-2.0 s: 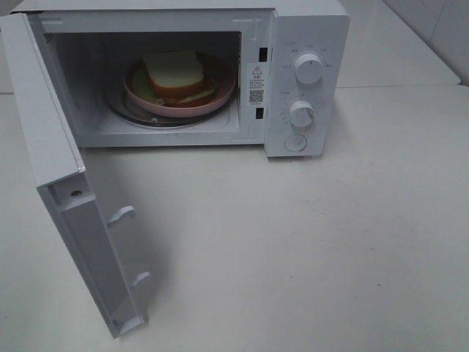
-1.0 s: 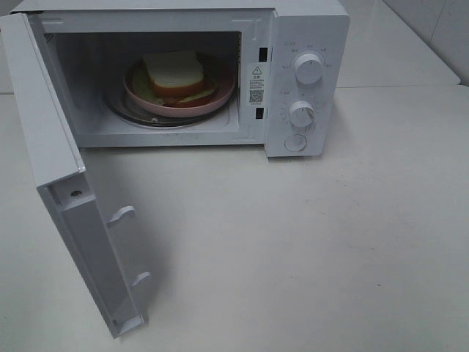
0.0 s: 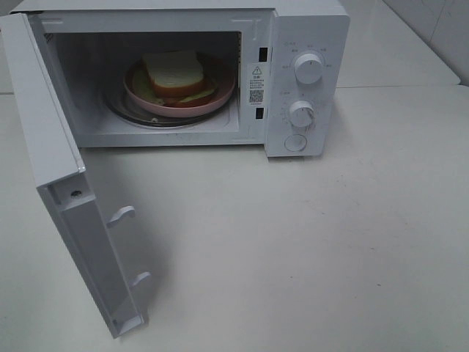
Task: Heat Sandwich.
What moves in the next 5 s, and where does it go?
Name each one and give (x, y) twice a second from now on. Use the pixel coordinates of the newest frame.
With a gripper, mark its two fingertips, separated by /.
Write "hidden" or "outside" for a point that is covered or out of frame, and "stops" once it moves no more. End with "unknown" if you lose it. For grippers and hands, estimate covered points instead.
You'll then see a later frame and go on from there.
white microwave door: (66, 167) (66, 167) (66, 167) (66, 167) (66, 167) (66, 167) (75, 163) (119, 141) (134, 126) (142, 112) (147, 101)
left gripper: outside outside outside outside outside outside (15, 91)/(19, 99) (62, 99)/(67, 107) (107, 98)/(114, 104) (152, 94)/(161, 98) (189, 86)/(199, 90)

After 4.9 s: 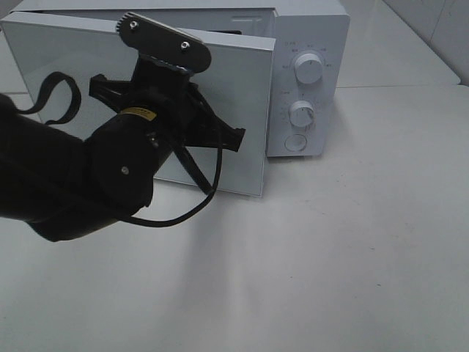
white microwave door: (147, 103) (147, 96) (147, 91) (147, 89) stops
left gripper: (184, 88)/(194, 91) (208, 80)/(217, 86) (226, 74)/(235, 81) (223, 72)/(231, 79) (219, 70)/(227, 78) (216, 71)/(224, 78) (212, 70)/(220, 78) (208, 70)/(216, 77) (202, 71)/(210, 78) (217, 67)/(225, 74) (234, 76)/(242, 83)

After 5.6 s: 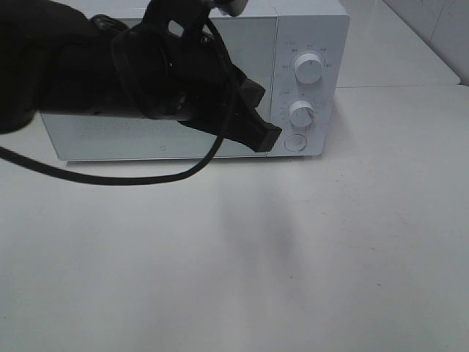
left gripper: (254, 86)/(262, 93) (134, 59)/(142, 67) outside outside outside outside outside outside outside outside outside

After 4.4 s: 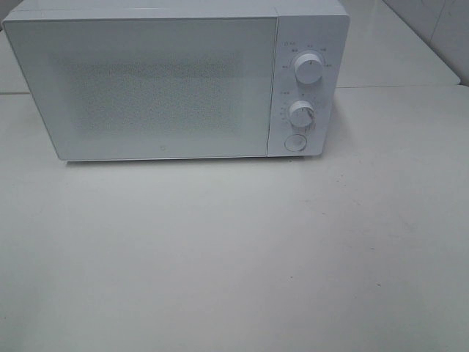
right gripper: outside outside outside outside outside outside outside outside (372, 39)/(403, 30) (297, 76)/(336, 63) (263, 112)/(314, 101)

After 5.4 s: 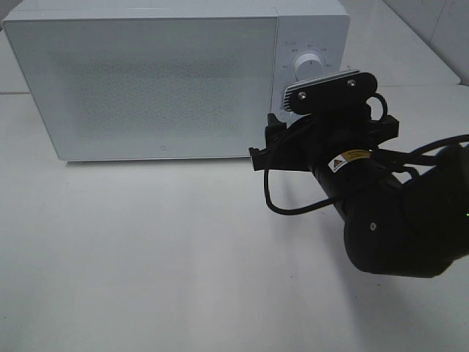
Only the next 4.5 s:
right gripper: (272, 121)/(328, 116) (269, 112)/(323, 110) (277, 127)/(328, 124) (276, 117)/(325, 115) (285, 115)/(318, 115) (290, 113)/(313, 116) (291, 109)/(311, 120) (296, 106)/(306, 123) (303, 103)/(299, 125) (303, 103)/(299, 125)

